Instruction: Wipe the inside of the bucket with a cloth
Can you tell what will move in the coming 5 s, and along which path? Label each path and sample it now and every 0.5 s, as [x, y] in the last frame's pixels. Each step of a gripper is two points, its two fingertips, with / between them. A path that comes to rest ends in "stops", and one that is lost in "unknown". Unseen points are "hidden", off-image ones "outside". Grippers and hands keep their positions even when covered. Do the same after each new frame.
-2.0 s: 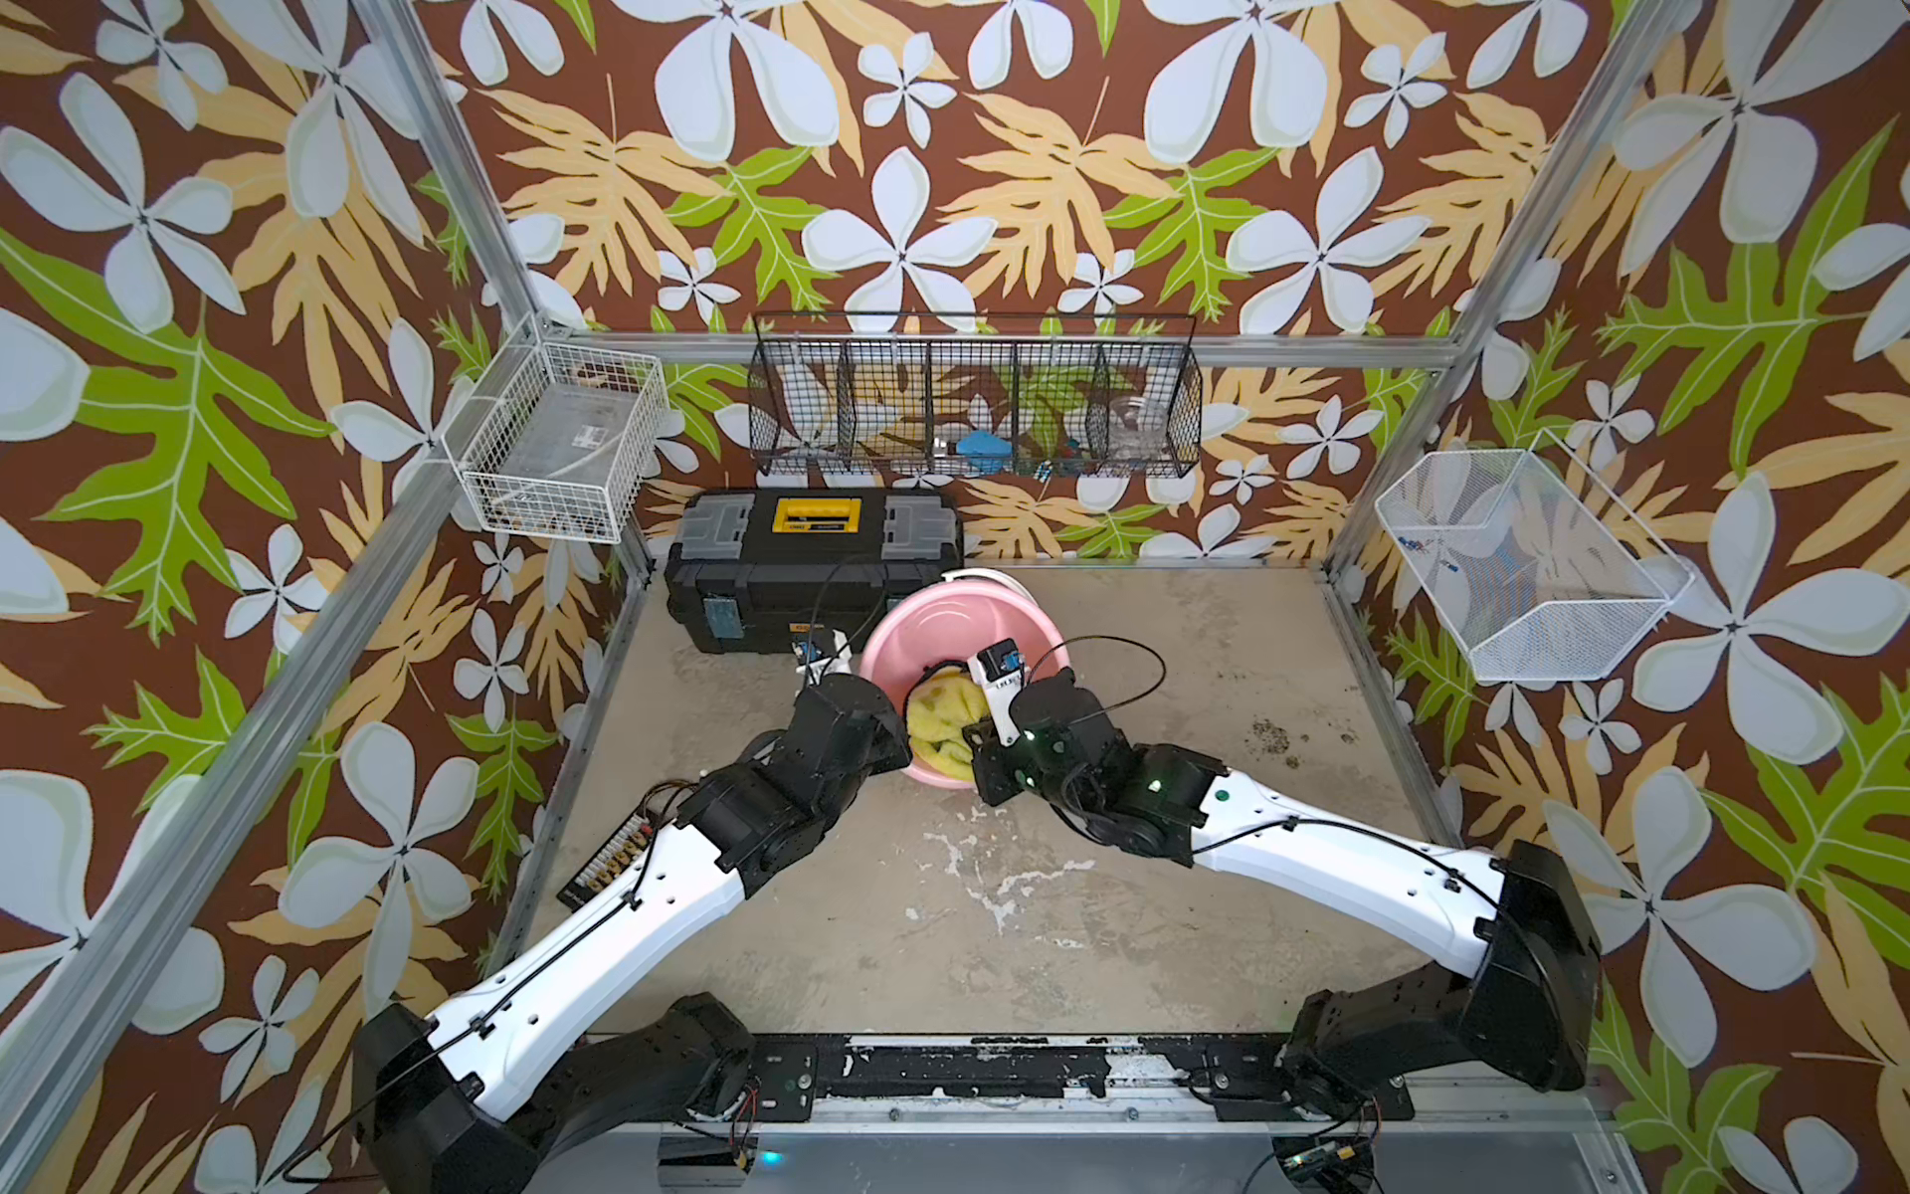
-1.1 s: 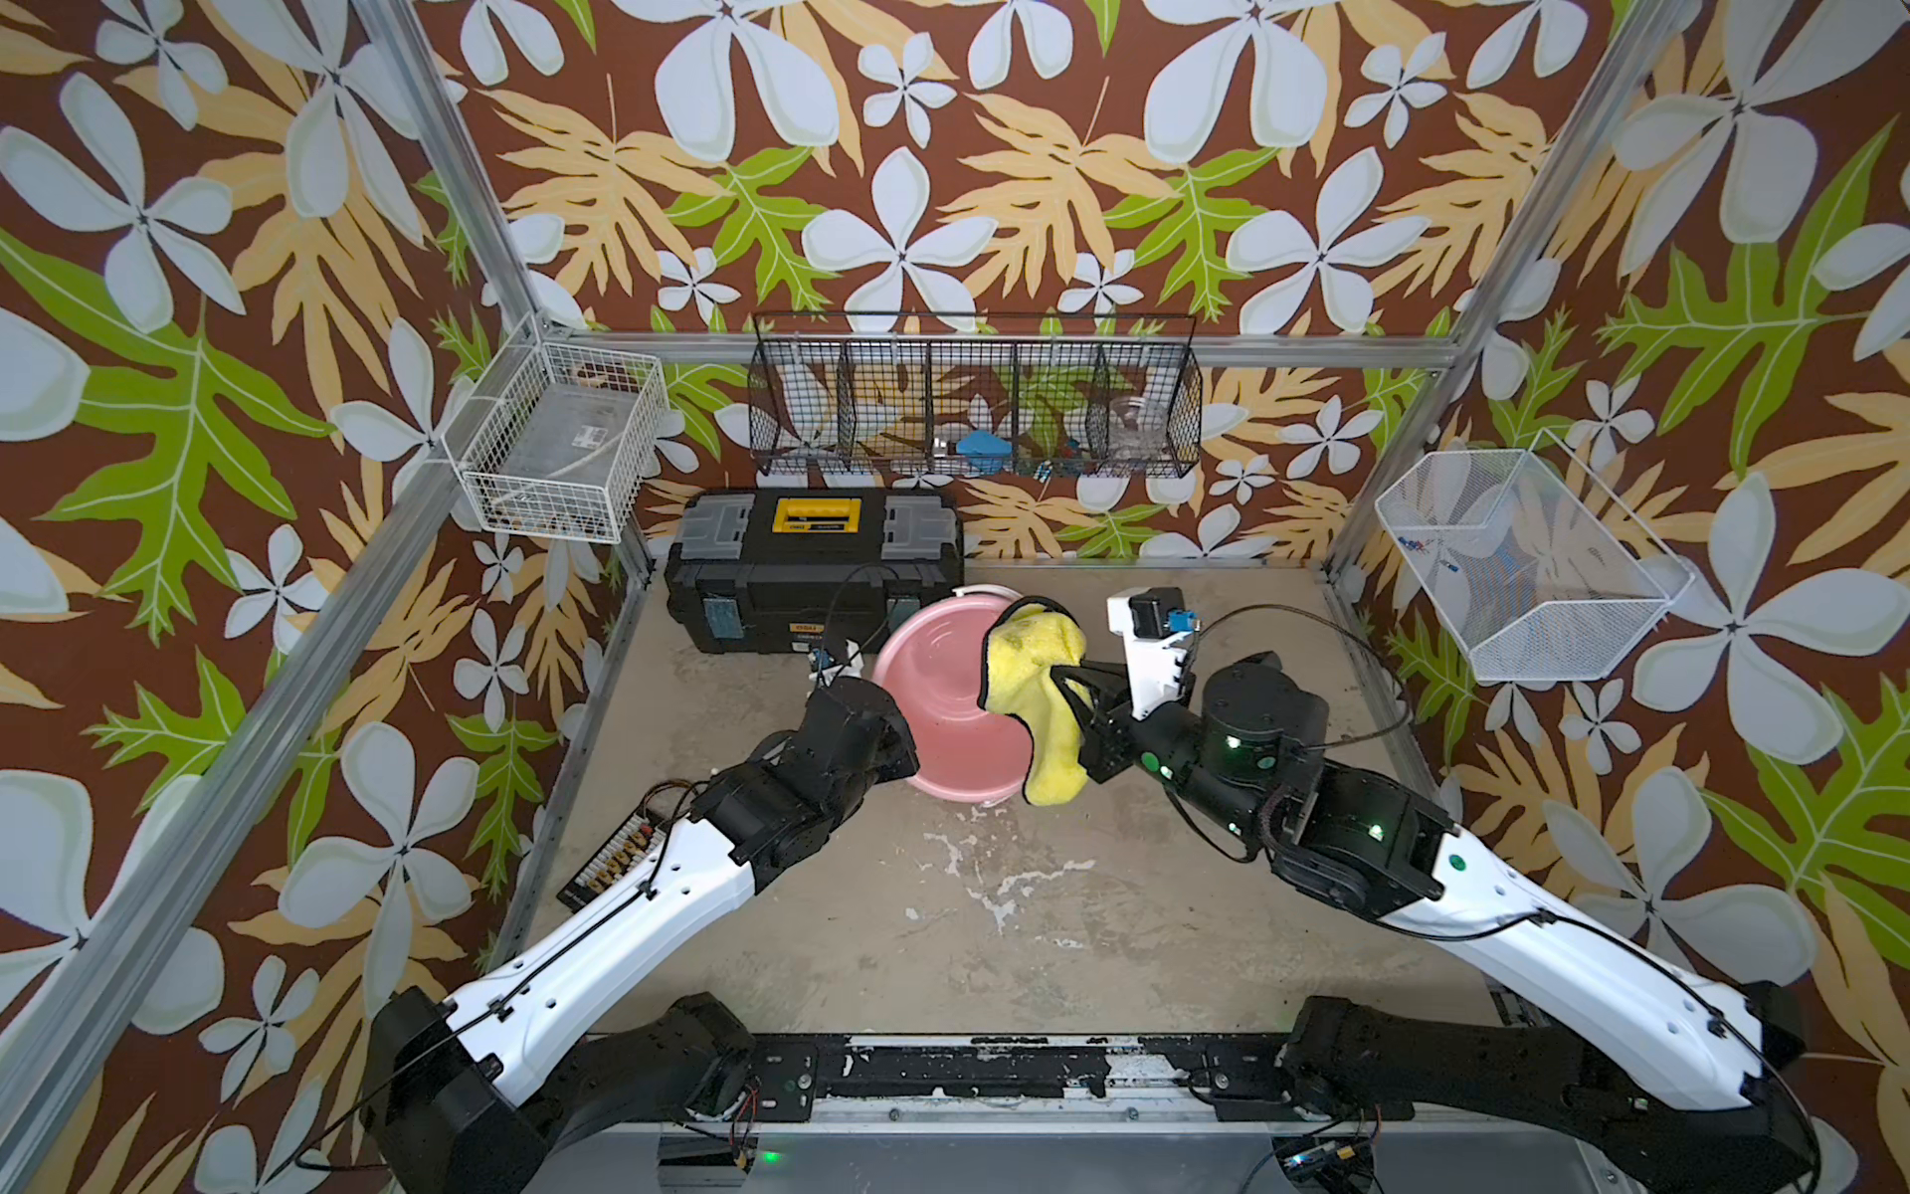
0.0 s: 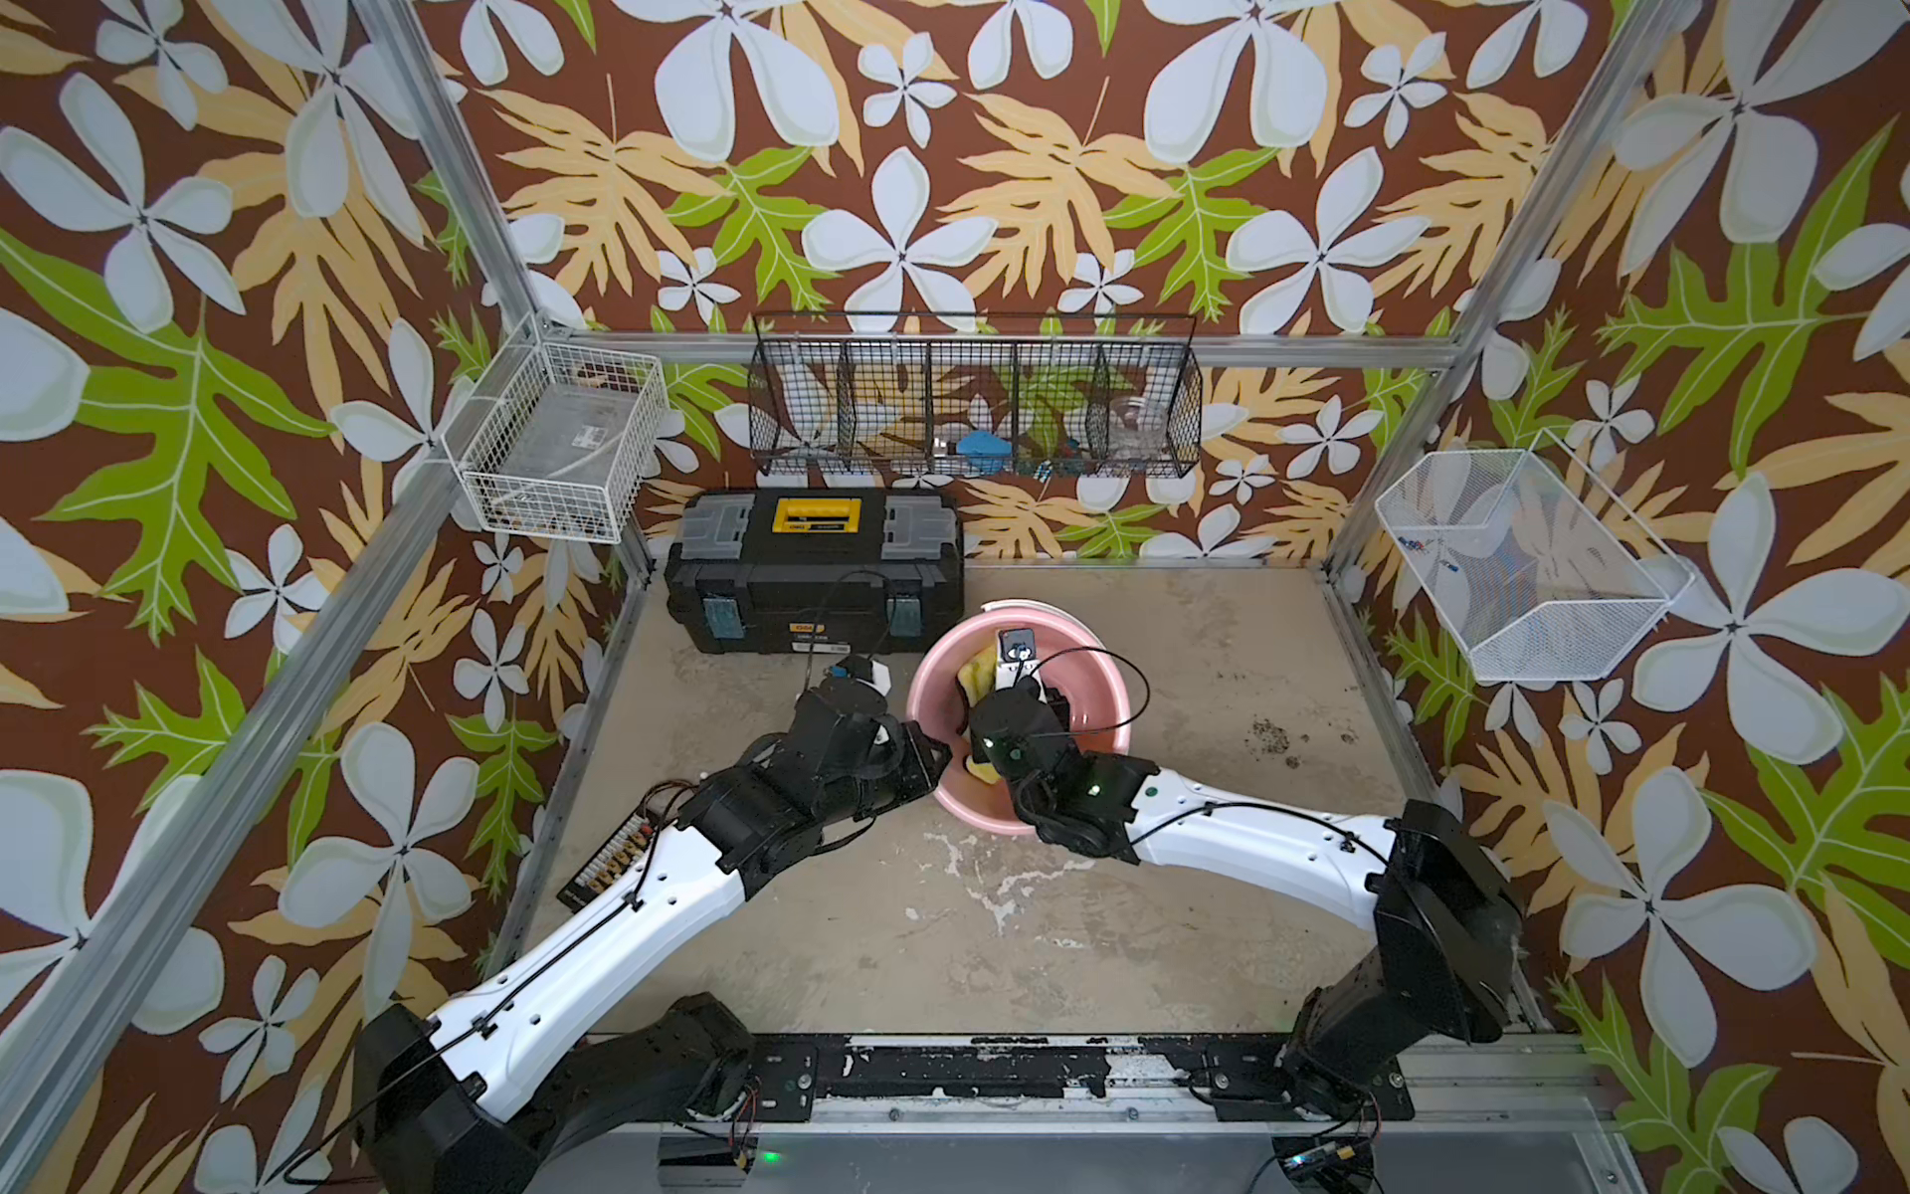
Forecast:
pink bucket: [1018, 716] [1000, 704] [982, 693] [982, 704] [993, 716] [1009, 721] [1001, 707] [997, 709] [1000, 718] [1007, 727] [1015, 732]
yellow cloth: [988, 710] [967, 715] [946, 719] [950, 731] [975, 747] [1013, 734] [1015, 685] [994, 703] [976, 731] [973, 747] [1003, 750]
robot's left gripper: [943, 757]/[952, 753] [937, 753]/[944, 748] [925, 755]/[933, 749] [924, 764]/[933, 757] [943, 781]/[952, 776] [947, 785]/[956, 781] stops
robot's right gripper: [999, 682]/[1005, 681] [988, 664]/[994, 665] [951, 686]/[957, 686] [918, 710]/[923, 710] [971, 738]/[976, 735] [1029, 709]/[1034, 705] [1029, 670]/[1034, 668] [1020, 692]/[1026, 690] [971, 692]/[977, 691] [985, 738]/[990, 736] [1001, 758]/[1006, 755]

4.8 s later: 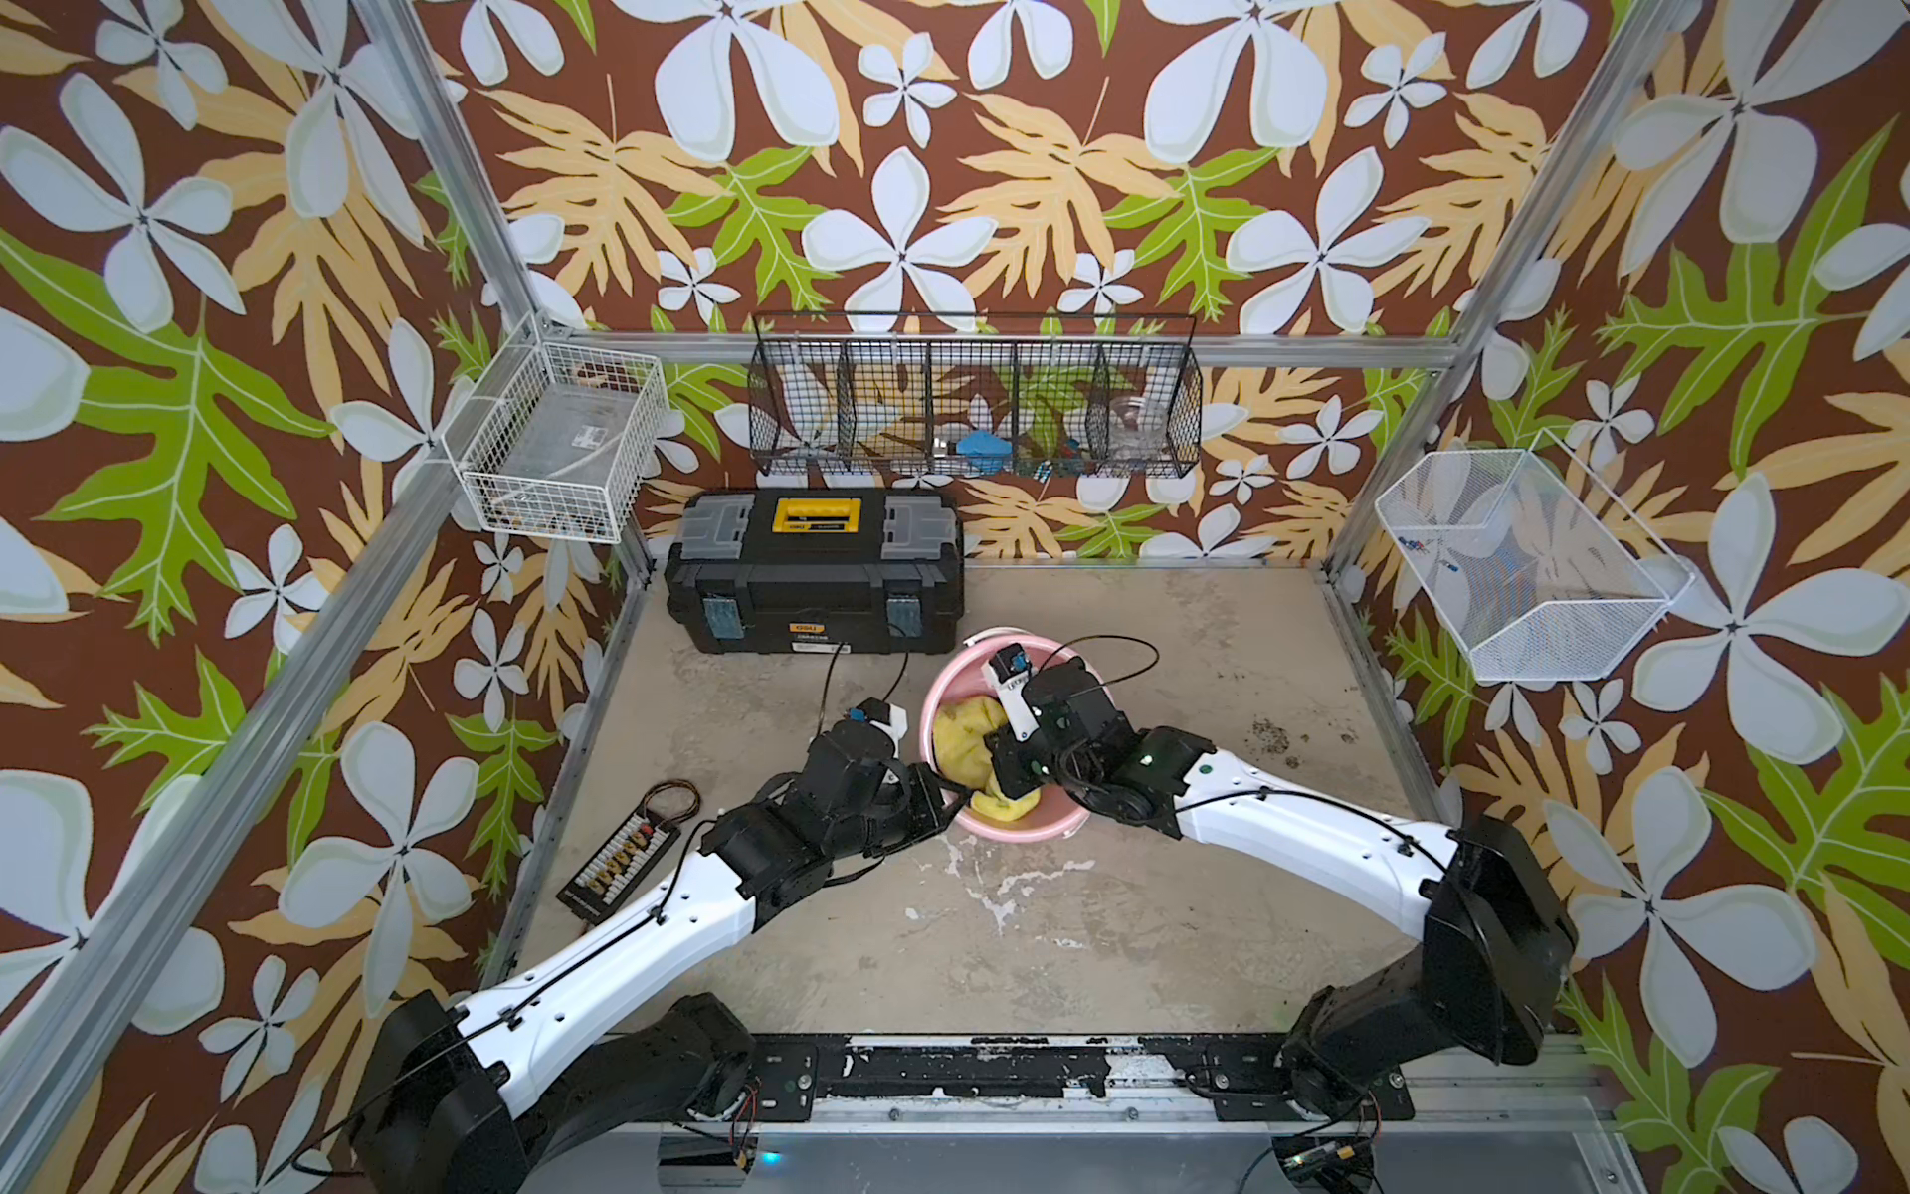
pink bucket: [1018, 734] [1012, 728] [1029, 738] [1023, 761] [1022, 756] [1025, 752] [1012, 758] [999, 764] [989, 761] [986, 746] [994, 738]
yellow cloth: [982, 752] [1036, 746] [1023, 729] [1009, 760] [998, 774] [995, 770] [984, 770] [973, 770] [967, 763] [967, 747] [996, 712]
robot's left gripper: [957, 797]/[967, 793] [954, 783]/[964, 779] [968, 791]/[978, 787] [964, 833]/[973, 826] [962, 807]/[971, 799] [946, 768]/[964, 761] [932, 757]/[948, 752] [908, 749]/[921, 746] [908, 741]/[921, 741] [900, 722]/[913, 724] [904, 738]/[916, 739]
robot's right gripper: [985, 742]/[990, 740] [1052, 733]/[1057, 730] [1033, 683]/[1038, 680] [1015, 734]/[1020, 731] [997, 733]/[1002, 730] [982, 727]/[987, 725] [982, 722]/[987, 719] [982, 707]/[987, 705] [989, 745]/[994, 743] [968, 724]/[973, 721] [985, 689]/[991, 687]

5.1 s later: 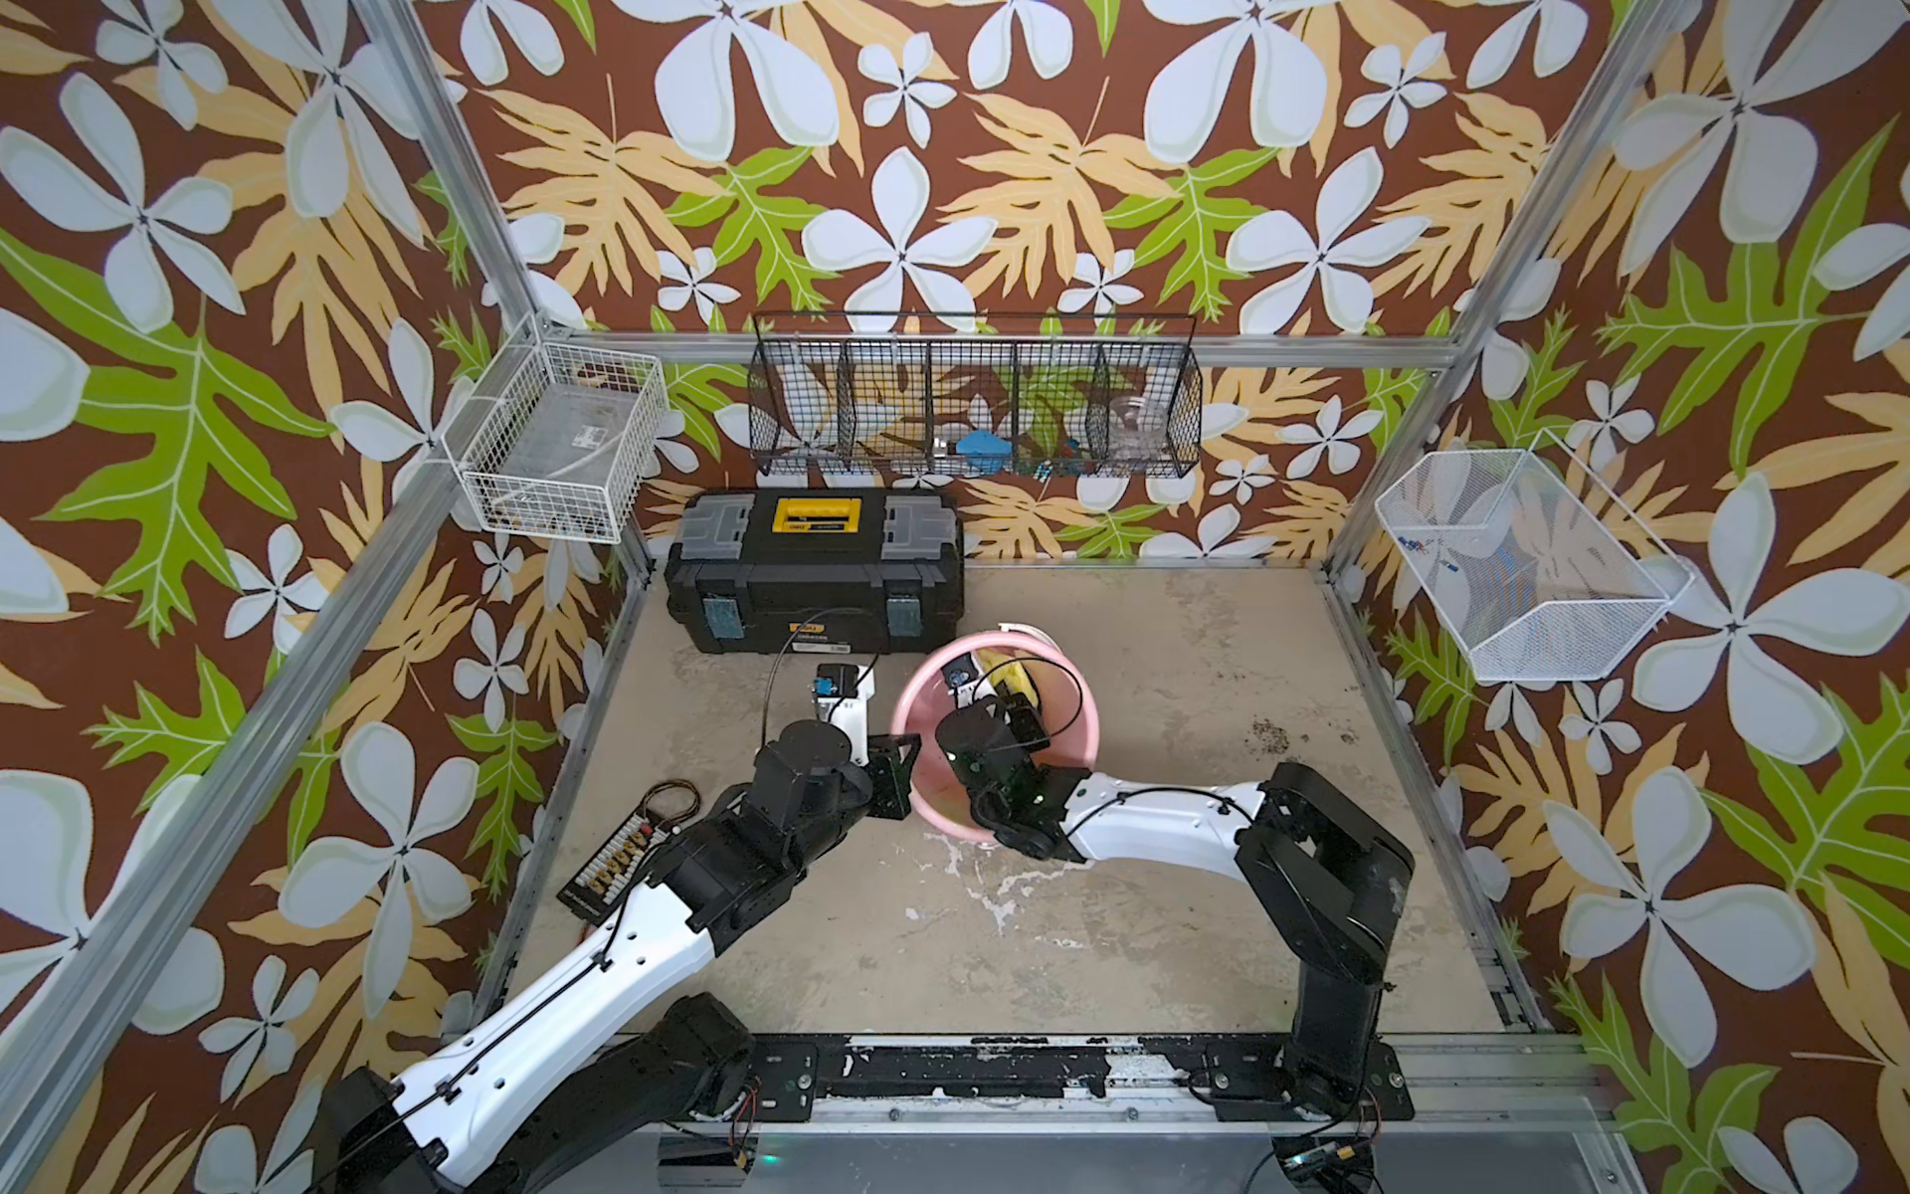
yellow cloth: [1003, 704] [1000, 690] [964, 743] [970, 734] [970, 704] [970, 699] [949, 727] [941, 761] [943, 761] [940, 758] [931, 749]
robot's left gripper: [907, 740]/[920, 741] [911, 742]/[923, 741] [916, 758]/[928, 757] [926, 762]/[937, 761] [931, 766]/[939, 765] [937, 770]/[945, 768] [917, 797]/[927, 793] [911, 805]/[921, 801] [916, 817]/[925, 811] [911, 798]/[920, 791] [899, 788]/[912, 779]
robot's right gripper: [996, 685]/[1001, 683] [1003, 664]/[1008, 662] [966, 732]/[971, 731] [970, 722]/[975, 722] [969, 681]/[973, 683] [970, 672]/[975, 674] [950, 712]/[955, 712] [935, 744]/[940, 744] [939, 737]/[945, 735] [942, 713]/[947, 711] [930, 719]/[935, 717]

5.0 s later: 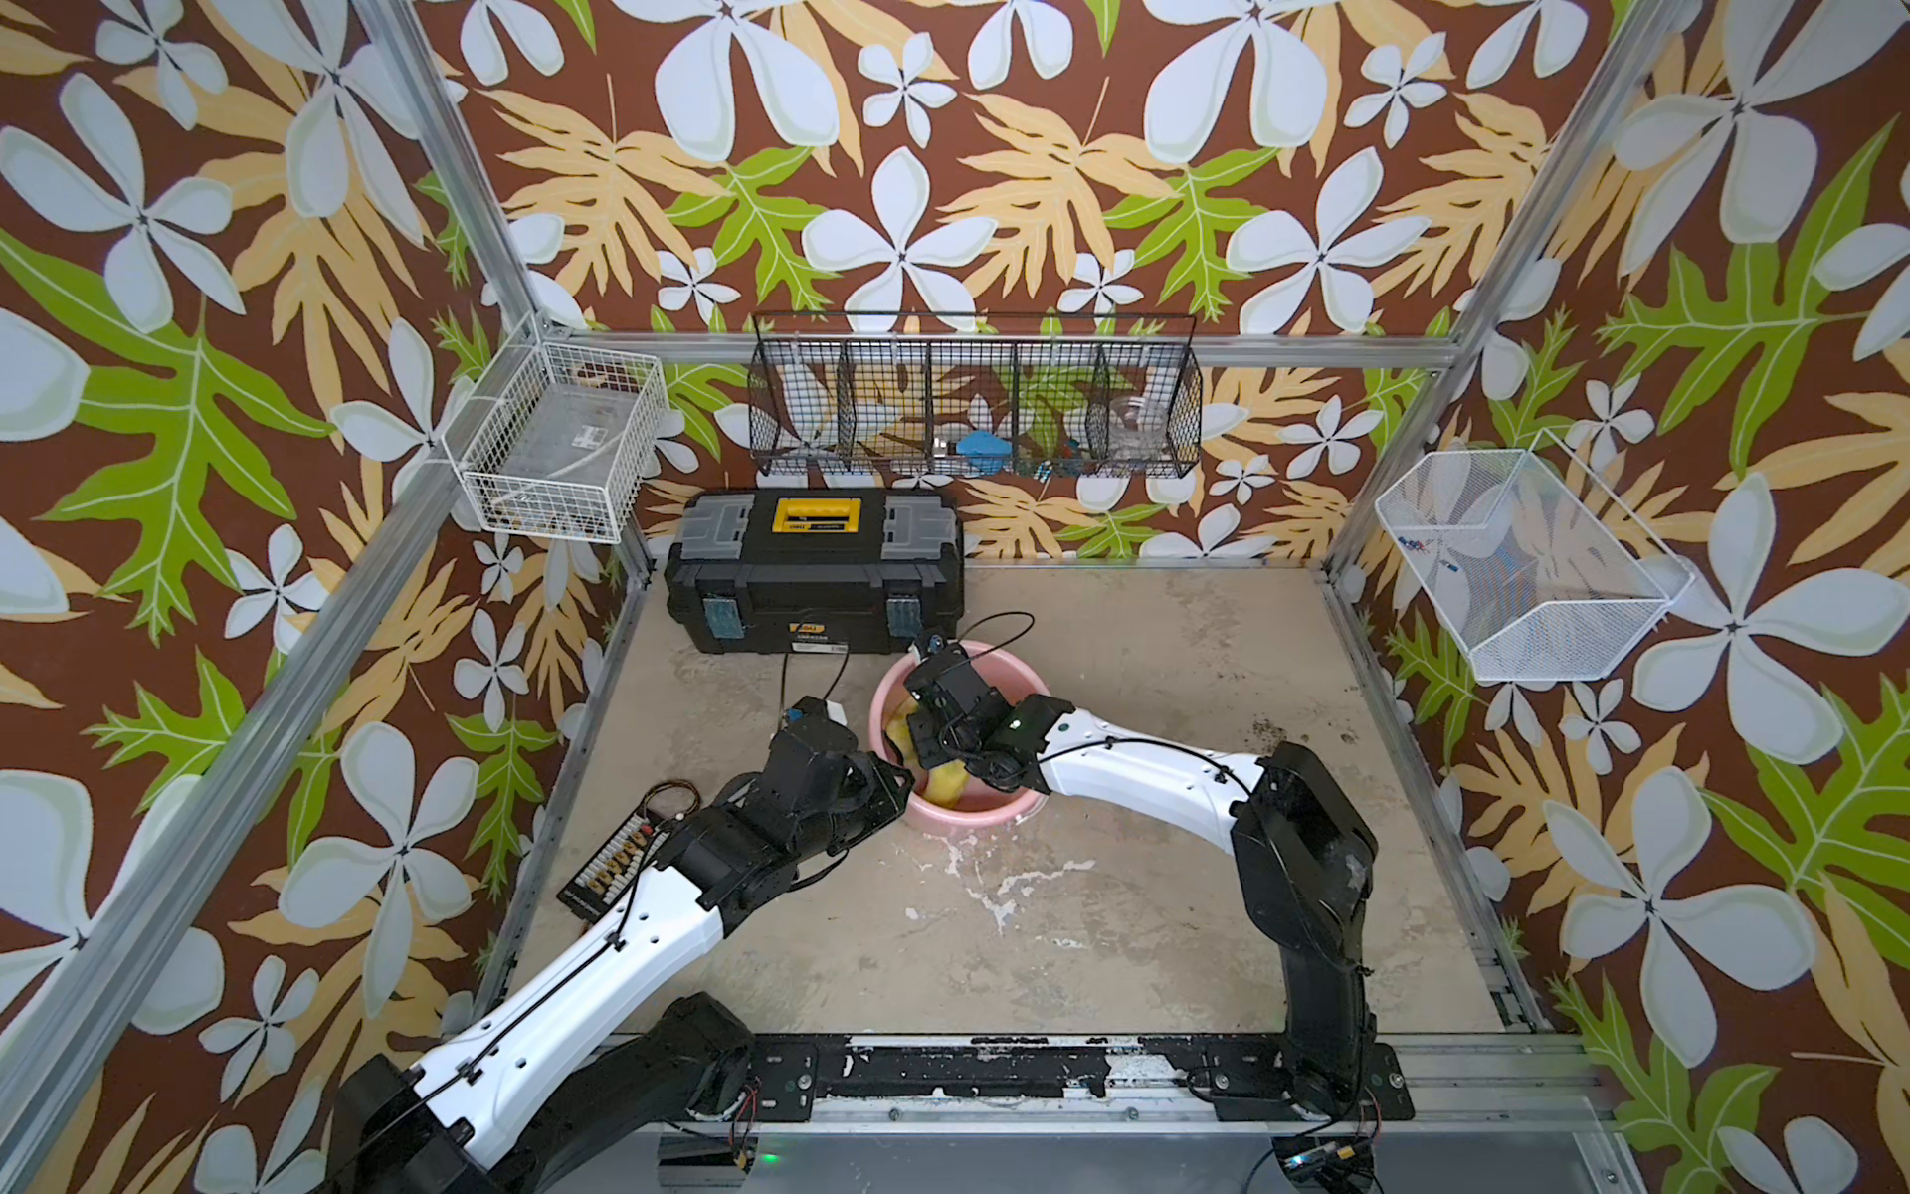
yellow cloth: [931, 749] [934, 743] [943, 713] [978, 673] [1090, 640] [1210, 712] [1183, 777] stops
robot's left gripper: [899, 789]/[913, 780] [887, 788]/[912, 776] [887, 775]/[920, 761] [870, 775]/[916, 755] [819, 727]/[895, 702] [747, 704]/[833, 681] [721, 712]/[807, 688] [691, 719]/[770, 686] [684, 752]/[761, 721] [681, 768]/[757, 742] [706, 743]/[782, 729]
robot's right gripper: [930, 718]/[935, 716] [937, 720]/[942, 718] [944, 668]/[949, 666] [979, 631]/[985, 630] [1106, 569]/[1114, 568] [1249, 712]/[1256, 712] [1172, 758]/[1196, 760] [1142, 684]/[1211, 688] [1217, 662]/[1304, 661] [1244, 733]/[1331, 741] [1252, 743]/[1330, 758]

